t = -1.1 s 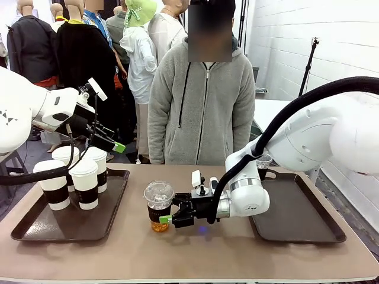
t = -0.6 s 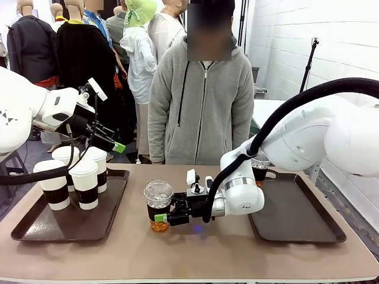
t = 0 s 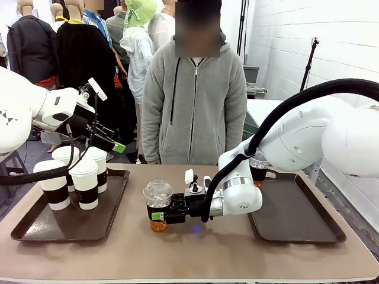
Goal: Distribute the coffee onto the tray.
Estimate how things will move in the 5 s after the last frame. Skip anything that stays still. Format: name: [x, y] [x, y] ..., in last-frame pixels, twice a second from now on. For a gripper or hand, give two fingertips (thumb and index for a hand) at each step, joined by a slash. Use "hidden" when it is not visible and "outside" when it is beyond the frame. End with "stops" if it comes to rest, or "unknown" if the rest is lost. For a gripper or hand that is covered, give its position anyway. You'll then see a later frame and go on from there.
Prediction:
clear plastic cup of iced coffee with black sleeve: [158, 206] [165, 200] [196, 175] [236, 169] [244, 171] [247, 173] [261, 179] [265, 181] [267, 183] [266, 186] [266, 188]
hand on the left: [159, 172]/[155, 179] [152, 173]/[148, 180] [150, 173]/[146, 180] [146, 171]/[142, 178] [141, 167]/[137, 173] [137, 162]/[133, 166] [129, 162]/[125, 166] [130, 163]/[126, 167] [131, 163]/[127, 167] stops
hand on the right: outside outside outside outside [230, 166]/[234, 172] [235, 163]/[240, 166] [240, 162]/[244, 165] stops
robot's right gripper: [154, 205]/[151, 216] [156, 203]/[154, 212] [195, 172]/[194, 179] [231, 170]/[232, 177] [235, 173]/[237, 179] [239, 175]/[240, 181] [255, 180]/[255, 186] [258, 181]/[259, 188] [259, 183]/[260, 190] [258, 189]/[260, 196] [258, 189]/[260, 196]

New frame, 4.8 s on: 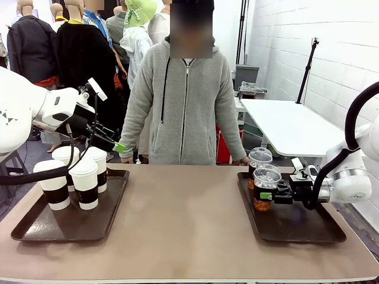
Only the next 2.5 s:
robot's right gripper: [258, 189]/[260, 196] [260, 188]/[263, 197] [269, 188]/[272, 197] [281, 188]/[283, 197] stops

